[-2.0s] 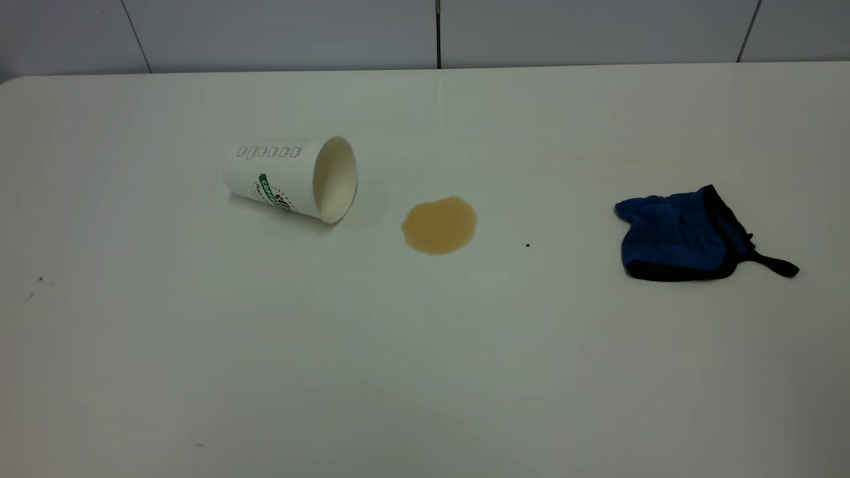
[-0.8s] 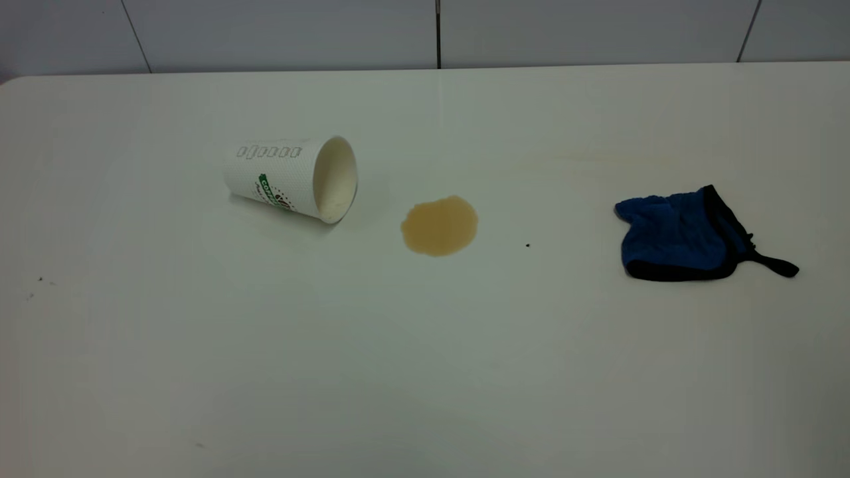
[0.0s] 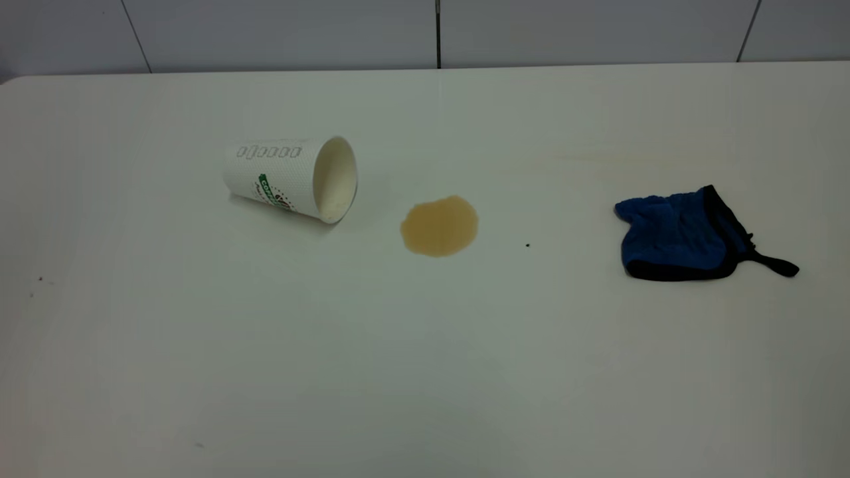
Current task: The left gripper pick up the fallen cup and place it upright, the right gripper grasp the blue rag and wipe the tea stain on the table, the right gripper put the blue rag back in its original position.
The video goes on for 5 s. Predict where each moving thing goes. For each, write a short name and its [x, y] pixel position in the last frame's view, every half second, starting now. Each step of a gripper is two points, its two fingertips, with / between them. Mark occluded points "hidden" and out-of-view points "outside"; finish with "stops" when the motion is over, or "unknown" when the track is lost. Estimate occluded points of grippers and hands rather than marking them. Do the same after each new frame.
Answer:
white paper cup: [294, 178] [294, 178] [294, 178] [294, 178] [294, 178] [286, 175] [274, 130] [278, 52] [288, 73] [312, 112] [312, 127]
robot's left gripper: outside outside outside [281, 69]/[320, 98] [320, 123]/[352, 149] [291, 140]/[322, 164] [270, 116]/[272, 118] outside [251, 32]/[252, 32] [276, 96]/[278, 96] [275, 107]/[283, 105]

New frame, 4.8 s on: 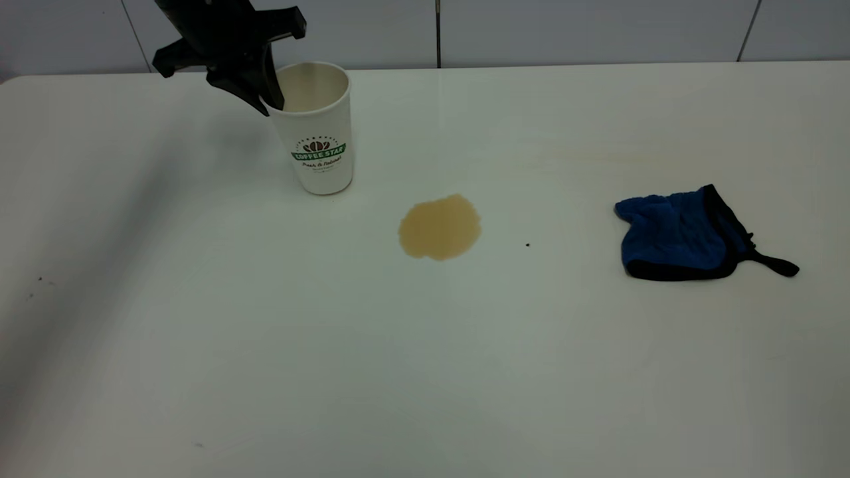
robot's left gripper: [277, 107]/[281, 106] [265, 110]/[291, 104] outside outside outside outside outside outside outside stops

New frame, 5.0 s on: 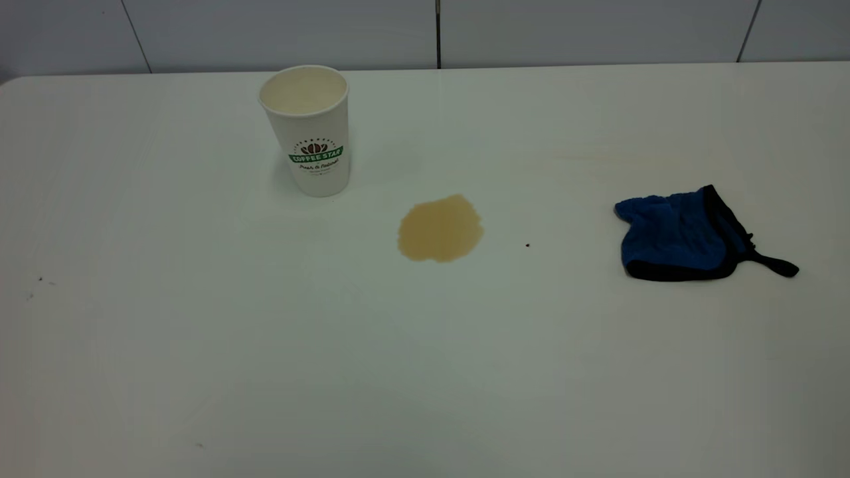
blue rag with black trim: [687, 238] [687, 238] [687, 238] [687, 238] [687, 238] [687, 238] [690, 237] [602, 255] [464, 271] [429, 221] [447, 215]
robot's right gripper: outside outside outside [841, 50]/outside [687, 179]/[754, 177] [657, 205]/[718, 199] [654, 228]/[706, 221] [607, 237]/[615, 236] [436, 277]/[444, 274] [397, 216]/[405, 214] [515, 179]/[522, 178]

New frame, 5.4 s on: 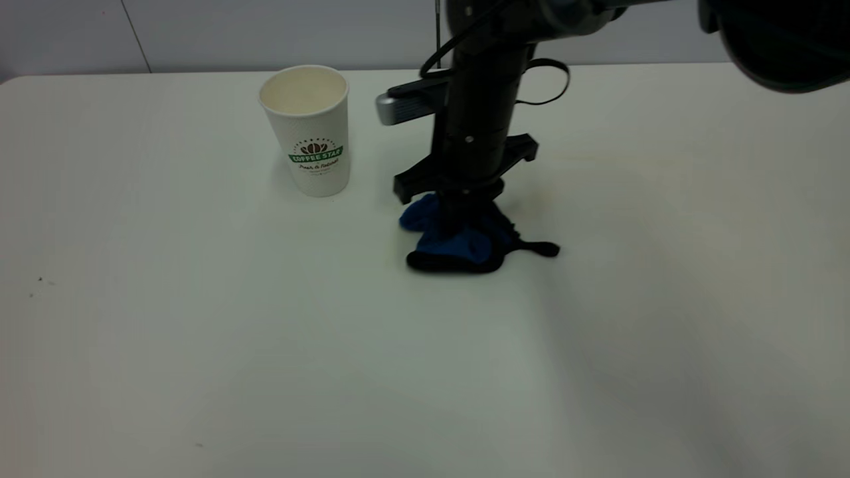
blue rag with black trim: [464, 235] [538, 219] [612, 203] [675, 191] [692, 198] stops
robot's right gripper: [453, 235]/[461, 232] [408, 221]/[416, 218] [586, 178]/[594, 177] [664, 185]/[681, 184] [678, 168]/[742, 157] outside outside outside outside outside outside

